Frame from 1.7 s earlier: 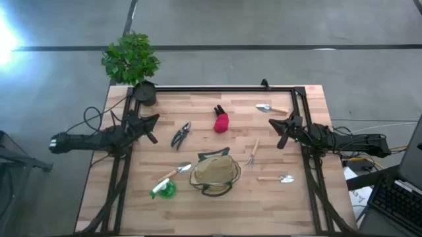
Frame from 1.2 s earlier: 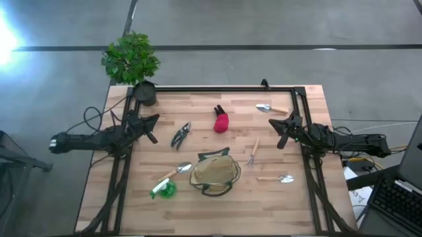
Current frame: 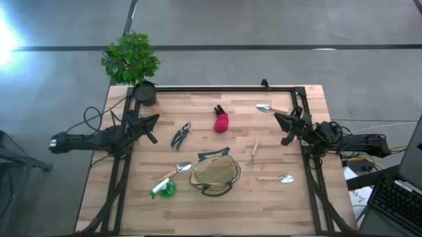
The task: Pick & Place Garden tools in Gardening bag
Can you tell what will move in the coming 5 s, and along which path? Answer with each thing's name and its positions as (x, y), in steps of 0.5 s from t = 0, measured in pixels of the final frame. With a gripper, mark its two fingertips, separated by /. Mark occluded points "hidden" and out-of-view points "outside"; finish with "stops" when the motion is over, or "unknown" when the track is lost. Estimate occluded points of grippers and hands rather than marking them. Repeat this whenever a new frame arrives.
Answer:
pruning shears: (181, 135) (181, 135) (181, 135) (181, 135) (181, 135) (181, 135) (181, 135) (182, 136) (187, 136) (194, 128) (207, 136)
robot's left gripper: (161, 117)/(162, 118) (161, 115)/(162, 117) (163, 110)/(166, 115) (168, 125)/(173, 130) (169, 129)/(175, 133) (169, 133)/(175, 137) (171, 136)/(177, 140) (173, 138)/(175, 140) (179, 137)/(181, 139) (185, 127)/(186, 129) (197, 135)/(198, 138)

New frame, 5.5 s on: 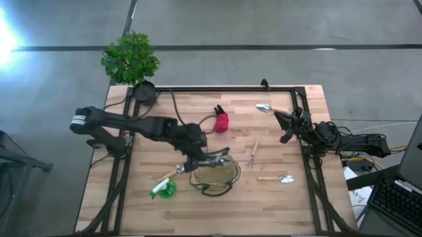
pruning shears: (213, 162) (216, 169) (217, 171) (217, 172) (217, 174) (215, 176) stops
robot's left gripper: (204, 158)/(204, 160) (205, 164)/(205, 166) (202, 167)/(203, 169) (207, 168)/(207, 170) (206, 169)/(207, 171) (206, 170)/(206, 173) (205, 169)/(208, 178) (208, 167)/(208, 176) (196, 128)/(199, 137) (172, 139)/(177, 146) (163, 169)/(167, 175)
robot's right gripper: (274, 112)/(274, 112) (274, 113)/(274, 113) (273, 113)/(273, 113) (273, 113)/(273, 113) (273, 114)/(273, 114) (273, 114)/(273, 114) (273, 114)/(273, 114) (273, 114)/(273, 114) (270, 120)/(270, 120) stops

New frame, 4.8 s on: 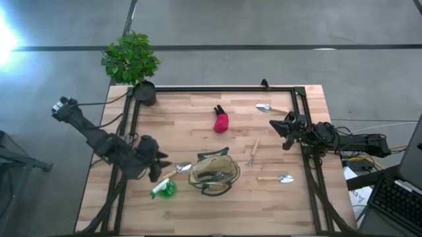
green spray bottle: (165, 189) (165, 189) hidden hidden hidden (168, 180) (194, 164) (200, 170) (200, 174) (202, 177) (202, 179)
robot's left gripper: (168, 157)/(171, 163) (155, 182)/(159, 187) (152, 186)/(157, 192) (152, 186)/(157, 192) (155, 188)/(156, 190) (150, 178)/(152, 181) (172, 162)/(173, 165) (181, 166)/(181, 169) (182, 168)/(182, 170) (185, 170)/(185, 173) (186, 172)/(186, 175)

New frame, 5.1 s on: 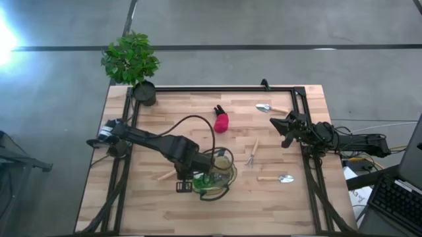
red and black gloves: (221, 120) (221, 120) (221, 120) (221, 120) (221, 120) (221, 120) (222, 120) (224, 119) (221, 125) (216, 152) (213, 164)
robot's left gripper: (187, 172)/(186, 176) (187, 170)/(187, 179) (183, 152)/(184, 161) (173, 109)/(179, 116) (171, 115)/(176, 122) (169, 115)/(174, 122) (168, 118)/(172, 125) (165, 117)/(170, 123) (164, 114)/(170, 120) stops
robot's right gripper: (270, 120)/(270, 120) (270, 120)/(270, 120) (267, 123)/(267, 123) (257, 118)/(258, 117) (237, 113)/(243, 111) (221, 116)/(230, 113) (219, 123)/(227, 121) (222, 112)/(223, 111) (222, 125)/(222, 123) (214, 152)/(214, 150) (210, 159)/(211, 157)

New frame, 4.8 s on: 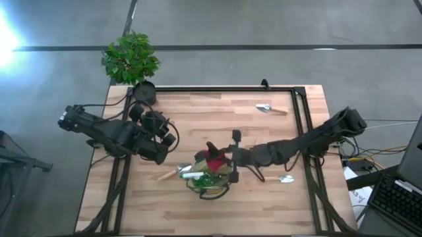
red and black gloves: (214, 159) (213, 168) (215, 170) (217, 173) stops
robot's left gripper: (162, 112)/(169, 118) (162, 112)/(169, 118) (162, 113)/(169, 119) (162, 113)/(169, 119) (162, 113)/(169, 119) (162, 115)/(168, 121) (162, 116)/(168, 122) (163, 119)/(169, 125) stops
robot's right gripper: (212, 156)/(212, 154) (211, 164)/(211, 162) (214, 167)/(214, 165) (214, 171)/(216, 162) (213, 174)/(215, 159) (224, 159)/(227, 146) (250, 137)/(252, 131) (266, 118)/(268, 115) (268, 110)/(270, 105) (270, 106)/(273, 102) (272, 110)/(275, 103)

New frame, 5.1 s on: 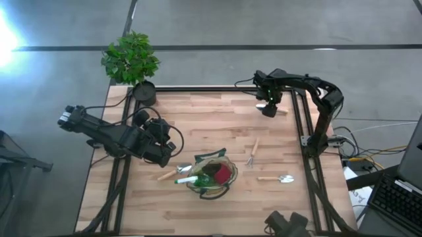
narrow wooden-handled trowel: (272, 109) (272, 109) (272, 109) (262, 112) (254, 127) (248, 147) (240, 160) (234, 166) stops
robot's right gripper: (272, 111)/(274, 105) (270, 113)/(272, 108) (271, 111)/(272, 110) (261, 112)/(261, 110) (254, 129)/(254, 127) (248, 152)/(247, 150) (239, 164)/(239, 162) (232, 169)/(231, 167) (230, 173)/(230, 171) (231, 175)/(230, 169) (231, 177)/(230, 167)

